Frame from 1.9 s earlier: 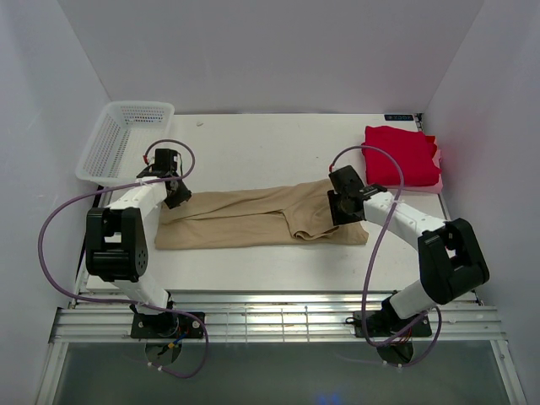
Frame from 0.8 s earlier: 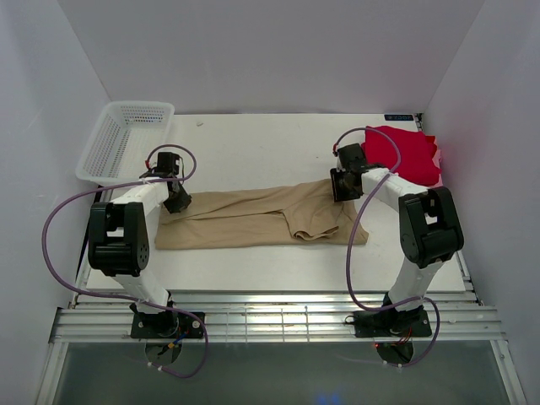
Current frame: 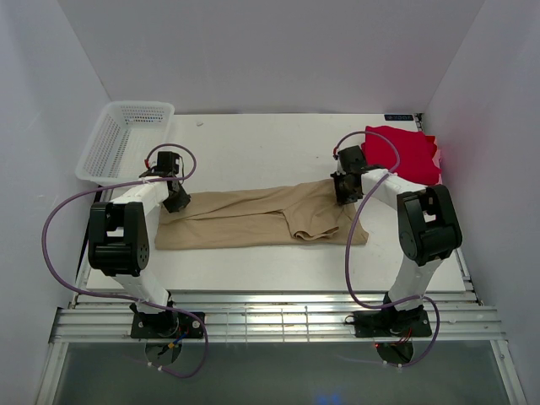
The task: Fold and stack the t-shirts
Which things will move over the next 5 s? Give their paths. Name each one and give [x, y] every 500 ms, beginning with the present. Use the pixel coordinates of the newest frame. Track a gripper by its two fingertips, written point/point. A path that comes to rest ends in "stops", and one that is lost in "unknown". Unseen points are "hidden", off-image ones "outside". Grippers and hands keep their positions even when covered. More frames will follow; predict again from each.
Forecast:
robot's left gripper: [178, 209]/[184, 205] [176, 209]/[181, 206] [175, 209]/[182, 205] [177, 198]/[184, 194] [178, 200]/[184, 196] [178, 200]/[184, 196] [177, 202]/[183, 198] [181, 204]/[182, 204] [190, 219]/[190, 219] [198, 227]/[198, 227] [225, 256]/[225, 256]
robot's right gripper: [341, 202]/[342, 202] [357, 200]/[357, 200] [341, 201]/[349, 200] [327, 219]/[336, 218] [324, 226]/[333, 224] [324, 239]/[332, 238] [328, 241]/[329, 241] [329, 226]/[335, 226] [328, 231]/[328, 231] [322, 214]/[322, 214] [313, 173]/[313, 173]

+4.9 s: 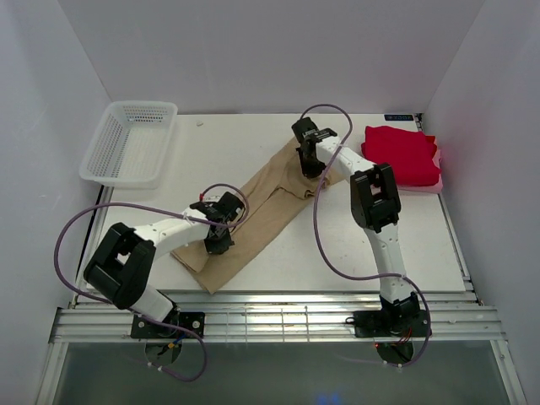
tan t-shirt: [261, 211] [269, 214] [271, 215] [271, 215] [272, 214] [285, 197] [293, 193] stops
robot's left gripper: [222, 253]/[222, 253] [271, 246]/[271, 246] [262, 231]/[262, 231] [241, 251]/[241, 251] [244, 264]/[244, 264] [270, 257]/[270, 257] [283, 253]/[283, 253] [259, 227]/[275, 227] [240, 250]/[255, 250] [238, 265]/[253, 265] [245, 268]/[259, 267]
robot's right gripper: [314, 177]/[314, 177] [313, 147]/[316, 146] [299, 160]/[299, 160] [293, 203]/[293, 203] [294, 198]/[294, 198] [305, 175]/[305, 175] [318, 174]/[318, 174] [310, 218]/[321, 216] [308, 254]/[321, 253] [301, 266]/[313, 264] [302, 272]/[314, 271]

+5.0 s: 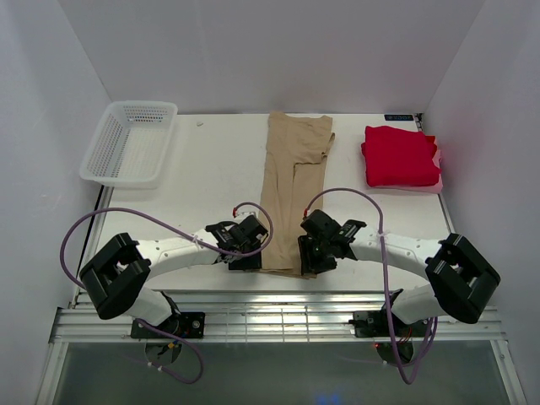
tan t-shirt: [293, 193] [293, 193] [297, 205] [298, 192] [300, 182] [300, 176] stops
robot's left gripper: [245, 268]/[259, 267] [252, 269]/[253, 269] [253, 280]/[253, 280] [276, 240]/[276, 240] [275, 207]/[275, 207] [276, 176]/[276, 176] [265, 167]/[279, 167] [256, 177]/[270, 176] [252, 211]/[265, 210] [256, 206]/[269, 205] [263, 208]/[271, 208]
robot's right gripper: [302, 272]/[314, 271] [307, 274]/[307, 274] [311, 288]/[311, 288] [305, 249]/[305, 249] [318, 216]/[318, 216] [323, 183]/[323, 183] [324, 172]/[333, 171] [325, 184]/[335, 184] [325, 218]/[336, 219] [322, 221]/[332, 222] [321, 216]/[325, 216]

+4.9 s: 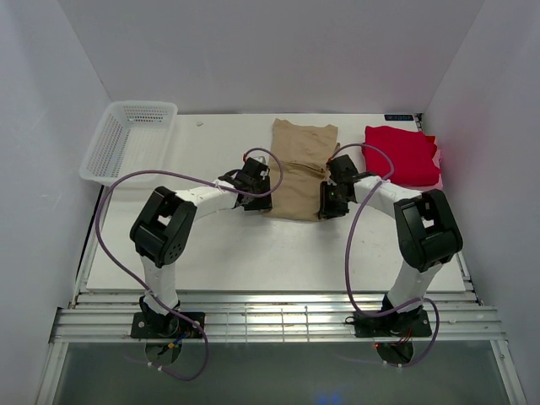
tan t-shirt: [300, 171] [298, 193] [296, 224] [295, 215] [298, 216] [300, 217] [300, 214] [299, 210] [299, 209] [300, 218] [301, 219]
robot's left gripper: [261, 208]/[272, 207] [269, 237]/[269, 237] [263, 261]/[263, 261] [269, 225]/[269, 225] [266, 206]/[266, 206] [271, 199]/[271, 199] [274, 185]/[274, 185] [257, 167]/[271, 164] [291, 191]/[291, 191] [292, 227]/[292, 227] [291, 221]/[291, 221]
robot's right gripper: [320, 216]/[327, 216] [323, 240]/[323, 240] [323, 267]/[323, 267] [322, 230]/[322, 230] [330, 215]/[330, 215] [331, 202]/[331, 202] [330, 195]/[330, 195] [327, 165]/[338, 164] [313, 193]/[313, 193] [303, 195]/[303, 195] [307, 176]/[316, 176]

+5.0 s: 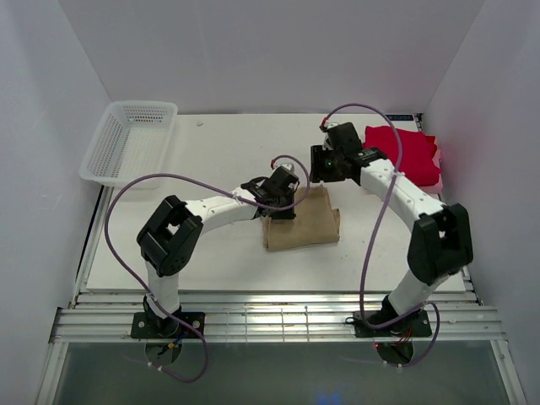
tan t-shirt: [301, 219] [301, 219] [301, 219] [299, 220] [287, 223] [288, 219] [315, 189] [349, 162] [379, 150] [397, 146] [402, 148]
robot's left gripper: [288, 215]/[293, 215] [262, 216]/[279, 216] [255, 229]/[272, 229] [255, 229]/[272, 228] [252, 232]/[269, 231] [250, 231]/[268, 230] [249, 232]/[266, 231] [244, 239]/[262, 237] stops
robot's right gripper: [310, 179]/[324, 178] [317, 222]/[341, 220] [321, 224]/[344, 223] [310, 221]/[331, 220] [288, 222]/[309, 218] [297, 220]/[300, 220] [334, 177]/[337, 177] [361, 144]/[365, 143] [397, 142]/[400, 142] [420, 142]/[423, 142] [426, 145]/[429, 146]

